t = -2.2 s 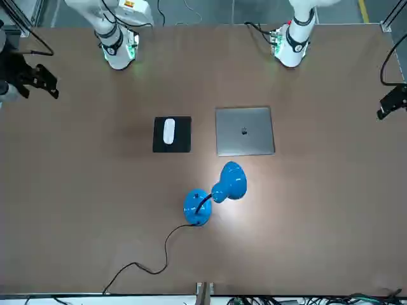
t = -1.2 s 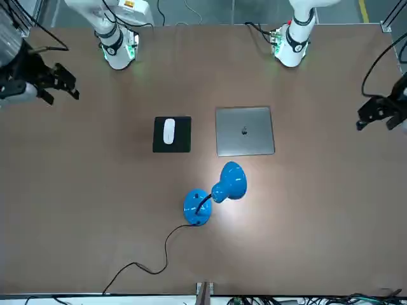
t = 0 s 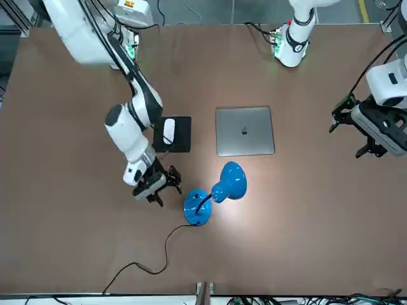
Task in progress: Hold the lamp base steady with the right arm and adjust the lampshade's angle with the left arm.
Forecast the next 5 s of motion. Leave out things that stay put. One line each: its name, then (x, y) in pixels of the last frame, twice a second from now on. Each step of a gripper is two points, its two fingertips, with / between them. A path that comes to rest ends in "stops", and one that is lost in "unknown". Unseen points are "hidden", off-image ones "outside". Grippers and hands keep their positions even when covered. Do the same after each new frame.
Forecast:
left gripper: (181, 193)/(162, 206) (193, 203)/(175, 217) (203, 209)/(186, 223) (204, 210)/(189, 222) (204, 211)/(191, 221) (204, 211)/(193, 221) (205, 212)/(195, 220) (205, 212)/(196, 220) (204, 213)/(196, 221) (202, 215)/(196, 221) (201, 216)/(197, 221)
right gripper: (330, 132)/(357, 158) (319, 128)/(341, 157) (303, 122)/(319, 156) (279, 133)/(295, 166) (256, 144)/(272, 176) (239, 157)/(256, 187) (229, 165)/(247, 194) (221, 171)/(238, 199) (217, 176)/(234, 203) (215, 179)/(231, 205) (212, 182)/(228, 205)

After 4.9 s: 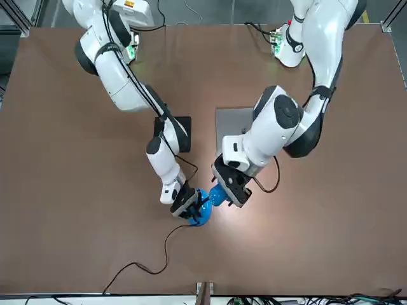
blue desk lamp: (214, 194) (214, 194) (214, 194) (213, 192) (212, 190) (210, 188) (209, 185) stops
right gripper: (212, 181)/(229, 205) (212, 184)/(227, 204) (213, 186)/(225, 204) (211, 184)/(224, 200) (208, 181)/(222, 196) (207, 175)/(222, 189) (207, 168)/(222, 181) (207, 167)/(222, 180) (207, 166)/(222, 179) (206, 165)/(223, 178) (203, 161)/(227, 176)

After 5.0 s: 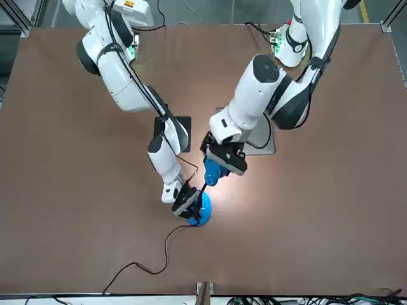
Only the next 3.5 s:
left gripper: (201, 217)/(198, 221) (201, 216)/(194, 224) (202, 216)/(190, 227) (204, 215)/(191, 227) (205, 215)/(190, 227) (193, 198)/(177, 213) (165, 177)/(145, 189) (110, 126)/(86, 132)
right gripper: (203, 161)/(227, 176) (243, 140)/(271, 151) (300, 117)/(332, 123) (341, 117)/(371, 119) (349, 114)/(377, 117) (345, 108)/(373, 110) (352, 114)/(382, 114) (355, 126)/(384, 123)

